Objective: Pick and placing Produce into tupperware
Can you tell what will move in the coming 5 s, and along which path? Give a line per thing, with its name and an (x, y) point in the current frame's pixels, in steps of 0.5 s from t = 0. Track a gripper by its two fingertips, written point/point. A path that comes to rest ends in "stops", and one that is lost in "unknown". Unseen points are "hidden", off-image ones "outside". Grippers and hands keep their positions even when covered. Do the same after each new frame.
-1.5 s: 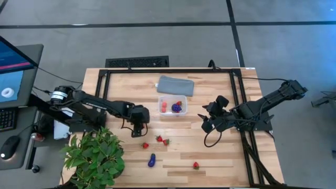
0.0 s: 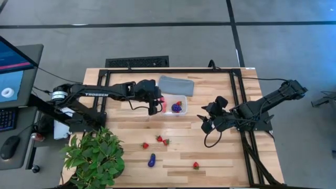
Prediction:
small pink fruit: (162, 100) (163, 100) (165, 101) (166, 105) (167, 112) stops
robot's left gripper: (163, 97)/(164, 101) (167, 101)/(167, 104) (167, 100)/(168, 103) (167, 99)/(168, 104) (167, 101)/(167, 107) (157, 105)/(156, 110) (152, 105)/(151, 110) (143, 109)/(142, 114) (133, 103)/(133, 109) (122, 105)/(123, 110) (119, 103)/(121, 108)
robot's right gripper: (197, 115)/(202, 107) (197, 115)/(202, 107) (197, 114)/(202, 106) (198, 114)/(202, 106) (198, 117)/(202, 109) (206, 144)/(207, 135) (203, 165)/(203, 156) (200, 169)/(199, 159) (198, 169)/(197, 159) stops

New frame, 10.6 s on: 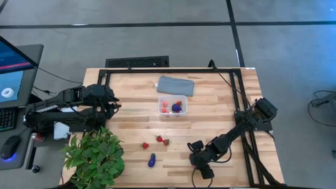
red strawberry: hidden hidden (192, 130) (187, 101) (178, 93) (173, 100) (171, 104) (170, 109) stops
robot's left gripper: (120, 101)/(121, 105) (120, 100)/(121, 105) (120, 100)/(122, 105) (120, 99)/(122, 104) (120, 98)/(122, 103) (120, 97)/(122, 102) (120, 97)/(122, 102) (120, 97)/(122, 102) (125, 98)/(127, 103) (137, 108)/(137, 113) (145, 127)/(144, 132)
robot's right gripper: (198, 169)/(196, 162) (199, 160)/(198, 153) (191, 134)/(192, 127) (186, 105)/(188, 98) (177, 97)/(180, 90) (172, 102)/(174, 96) (172, 102)/(174, 96) (171, 103)/(174, 96) (174, 108)/(176, 101) (194, 119)/(195, 110) (205, 129)/(207, 121)

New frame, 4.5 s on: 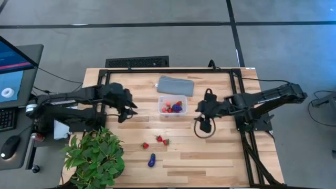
robot's left gripper: (137, 108)/(137, 113) (145, 127)/(144, 132) (148, 139)/(146, 144) (148, 141)/(145, 146) (147, 142)/(144, 148) (149, 141)/(146, 148) (149, 142)/(147, 149) (148, 141)/(145, 148) (148, 142)/(145, 148) (147, 143)/(145, 147) (148, 140)/(147, 144)
robot's right gripper: (194, 119)/(195, 110) (205, 129)/(207, 121) (210, 131)/(213, 122) stops

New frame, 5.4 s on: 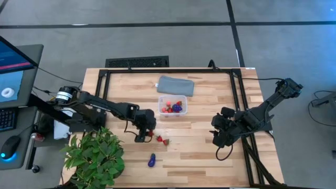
red strawberry: (150, 133) (160, 115) (166, 103) (167, 104) (167, 107) stops
robot's left gripper: (153, 132)/(152, 136) (162, 113)/(161, 117) (167, 101)/(167, 105) (169, 102)/(169, 106) (171, 98)/(171, 104) (166, 101)/(165, 108) (161, 117)/(158, 125) (161, 129)/(157, 136) (162, 133)/(157, 140) stops
robot's right gripper: (210, 131)/(213, 123) (210, 130)/(212, 122) (208, 127)/(211, 119) (208, 127)/(211, 119) (208, 127)/(211, 118) (208, 127)/(211, 118) (207, 125)/(211, 117) (207, 123)/(210, 115) stops

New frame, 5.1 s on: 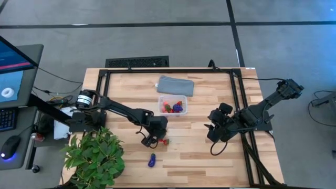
red strawberry: (159, 139) (159, 139) (159, 139) (159, 138) (160, 136) (161, 135) (164, 128) (166, 123) (166, 114) (167, 108) (167, 104)
robot's left gripper: (163, 135)/(158, 142) (163, 136)/(158, 142) (164, 137)/(159, 143) (164, 137)/(160, 143) (163, 138)/(160, 142) (164, 134)/(161, 138) (168, 125)/(165, 129) (169, 121)/(166, 125) (169, 113)/(167, 117) (172, 102)/(171, 107) (170, 100)/(169, 104)

